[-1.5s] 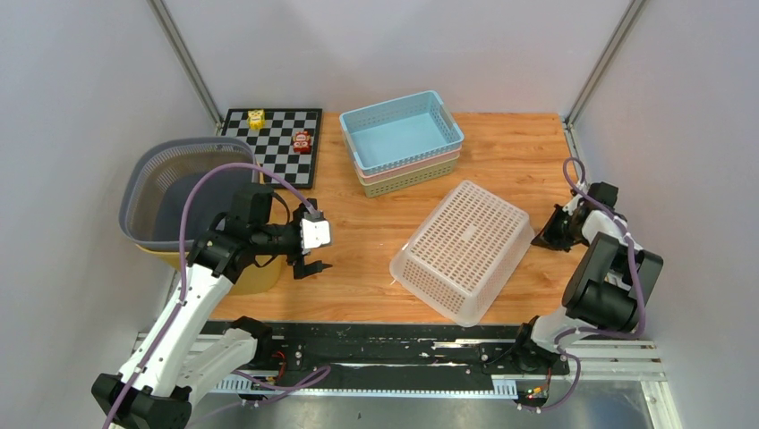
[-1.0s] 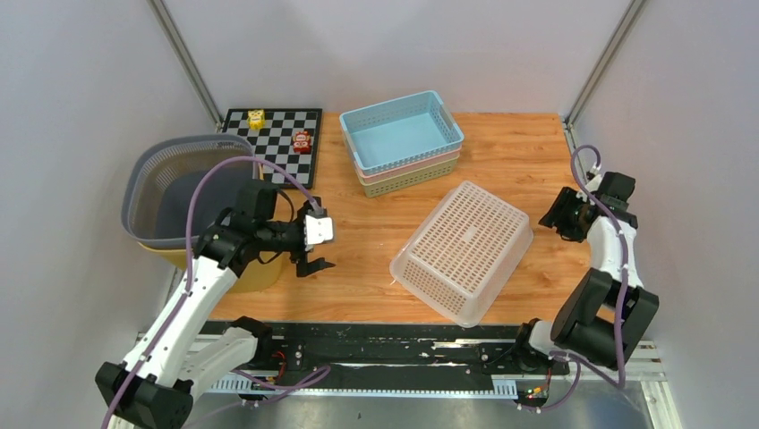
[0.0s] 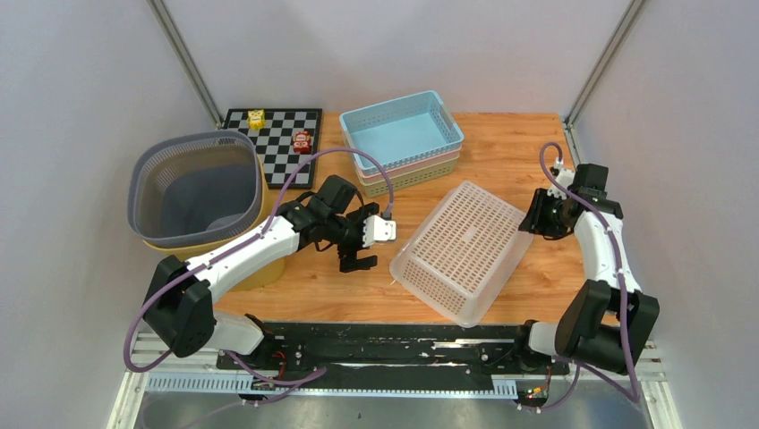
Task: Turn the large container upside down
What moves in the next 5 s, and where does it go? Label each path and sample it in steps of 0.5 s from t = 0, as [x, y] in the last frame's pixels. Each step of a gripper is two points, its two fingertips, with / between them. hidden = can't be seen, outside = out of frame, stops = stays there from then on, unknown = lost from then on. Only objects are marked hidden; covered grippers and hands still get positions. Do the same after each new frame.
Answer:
white perforated basket: [463, 251] [462, 251] [462, 251] [462, 250] [468, 246] [477, 239] [489, 236] [498, 233] [498, 233] [506, 236] [512, 238]
robot's left gripper: [372, 233]/[371, 268] [366, 223]/[366, 261] [360, 230]/[359, 267] [356, 233]/[356, 271] stops
robot's right gripper: [520, 227]/[529, 230] [530, 214]/[536, 215] [524, 201]/[533, 203] [522, 211]/[529, 212] [524, 212]/[526, 212] [530, 192]/[531, 192] [545, 184]/[546, 183] [539, 173]/[555, 162] [454, 215]/[464, 194] [457, 234]/[466, 216] [473, 252]/[483, 233]

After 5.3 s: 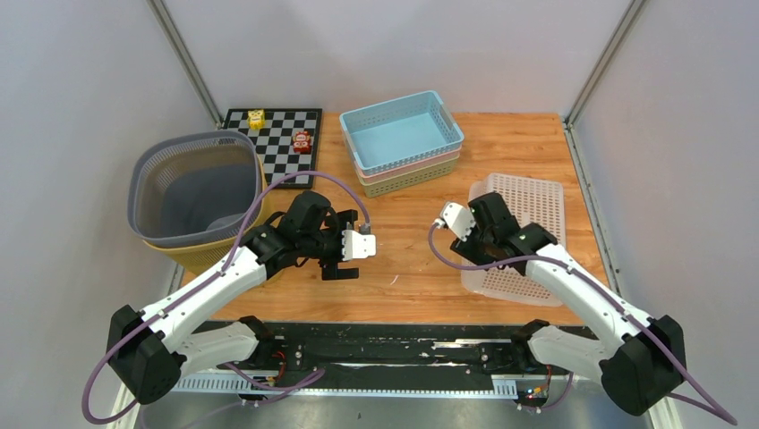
white perforated basket: [515, 238] [515, 238] [520, 240] [527, 243] [534, 245] [543, 248] [548, 249] stops
robot's left gripper: [354, 231]/[354, 269] [353, 232]/[354, 269] [353, 231]/[354, 269] [353, 231]/[354, 269] [353, 232]/[354, 269] [353, 232]/[354, 270] [353, 232]/[354, 270] [353, 233]/[354, 270] [353, 233]/[354, 270] [353, 233]/[353, 270] [338, 192]/[347, 229]
robot's right gripper: [477, 255]/[488, 235] [465, 208]/[486, 191] [478, 216]/[498, 202] [490, 225]/[509, 215] [500, 232]/[518, 221] [508, 236]/[525, 225] [511, 239]/[528, 227] [512, 241]/[530, 229] [513, 243]/[531, 231] [514, 214]/[537, 201] [494, 203]/[521, 191]

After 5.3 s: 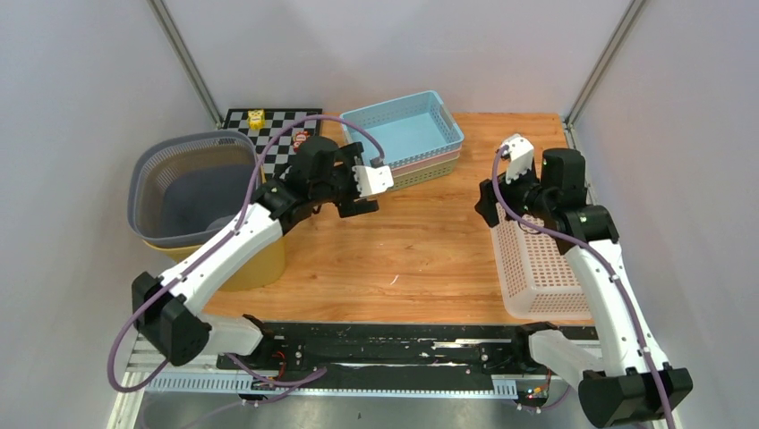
blue perforated basket: [401, 135] [401, 135] [401, 135] [401, 137] [397, 151] [395, 180] [392, 215] [392, 227] [395, 224] [401, 217] [402, 213]
pink perforated basket: [402, 145] [402, 145] [402, 145] [402, 146] [398, 162] [395, 189] [391, 224] [388, 241] [386, 246] stops
pale green perforated basket: [402, 154] [402, 154] [402, 154] [402, 156] [398, 171] [395, 198] [391, 232] [388, 249] [386, 255] stops
robot's left gripper: [356, 160]/[366, 198] [393, 143]/[402, 177] [407, 147]/[414, 170] [408, 162]/[410, 170] [400, 180]/[401, 181] [388, 213]/[388, 214] [382, 252]/[382, 253] [370, 267]/[369, 268] [370, 258]/[369, 259] [376, 250]/[376, 251] [384, 240]/[383, 241]
robot's right gripper: [476, 206]/[504, 190] [474, 217]/[502, 197] [483, 206]/[514, 189] [484, 207]/[515, 190] [484, 206]/[516, 190] [485, 206]/[517, 189] [477, 212]/[506, 193] [473, 227]/[493, 196] [472, 239]/[480, 208] [474, 230]/[479, 197] [472, 221]/[474, 191]

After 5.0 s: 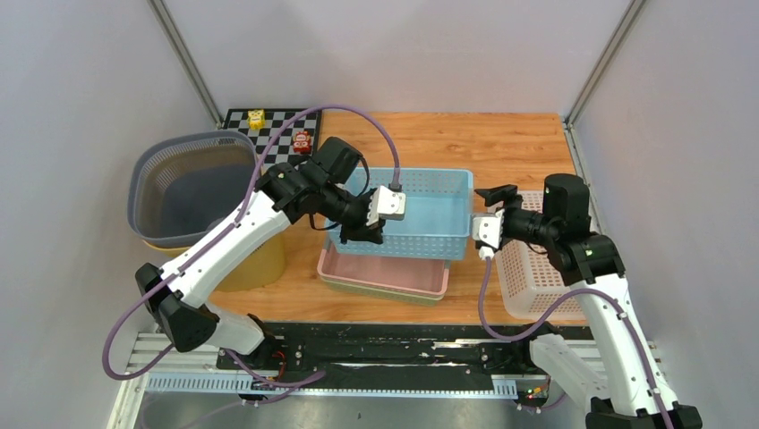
blue perforated basket: [402, 213] [403, 216] [403, 218] [403, 220] [403, 220] [403, 229] [402, 216] [403, 192] [418, 161] [441, 141] [463, 141]
robot's left gripper: [383, 240]/[383, 241] [388, 240]/[388, 241] [387, 240]/[387, 241] [386, 239]/[386, 240] [385, 234]/[384, 237] [383, 198]/[383, 230] [364, 167]/[373, 212] [350, 159]/[365, 205] stops
robot's right gripper: [472, 221]/[474, 191] [470, 211]/[470, 189] [468, 210]/[468, 196] [467, 207]/[466, 202] [466, 206]/[466, 201] [465, 209]/[465, 204] [465, 192]/[466, 186] [466, 180]/[468, 174] [464, 165]/[467, 161] [479, 152]/[483, 150] [492, 144]/[496, 144]

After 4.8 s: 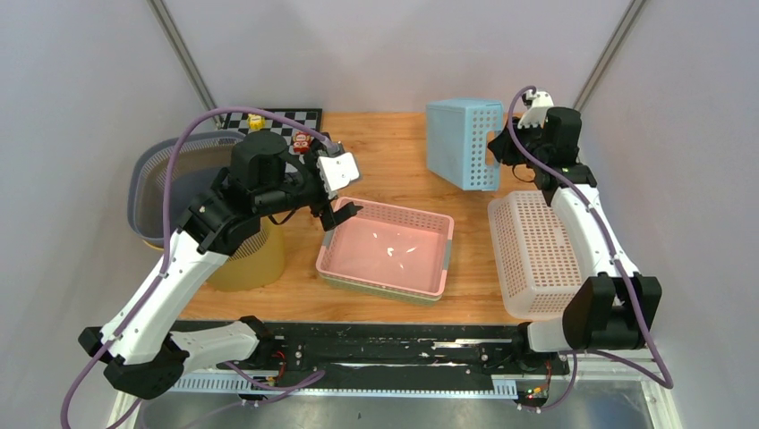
blue perforated basket: [465, 143] [458, 137] [453, 130] [452, 127] [444, 133] [444, 134] [441, 144] [450, 146] stops
robot's left gripper: [347, 161]/[363, 205] [349, 164]/[365, 207] [350, 166]/[365, 209] [349, 167]/[364, 210] [349, 167]/[364, 209] [349, 167]/[364, 209] [349, 166]/[364, 209] [349, 168]/[364, 211] [342, 187]/[355, 227] [321, 205]/[335, 242] [317, 211]/[332, 247]
robot's right gripper: [490, 144]/[494, 144] [484, 158]/[488, 157] [475, 168]/[479, 168] [465, 167]/[469, 167] [460, 171]/[463, 172] [458, 173]/[461, 174] [459, 180]/[465, 184] [463, 178]/[471, 182] [449, 122]/[476, 118] [417, 128]/[446, 116] [411, 143]/[438, 132]

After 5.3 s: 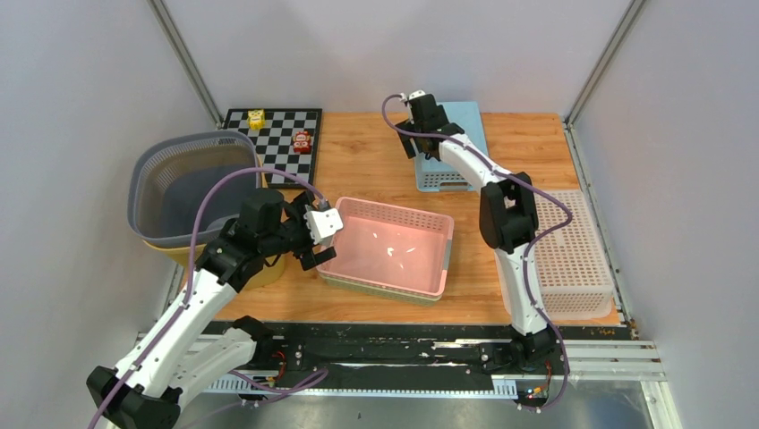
blue perforated basket: [451, 146] [457, 145] [474, 144] [493, 144] [510, 144] [521, 145] [531, 145] stops
robot's right gripper: [415, 148]/[442, 137] [425, 148]/[451, 140] [442, 145]/[469, 139] [460, 146]/[487, 139] [480, 145]/[508, 139] [498, 146]/[526, 140] [503, 147]/[531, 141] [503, 151]/[530, 143] [499, 149]/[528, 141] [498, 131]/[529, 113] [453, 178]/[474, 144]

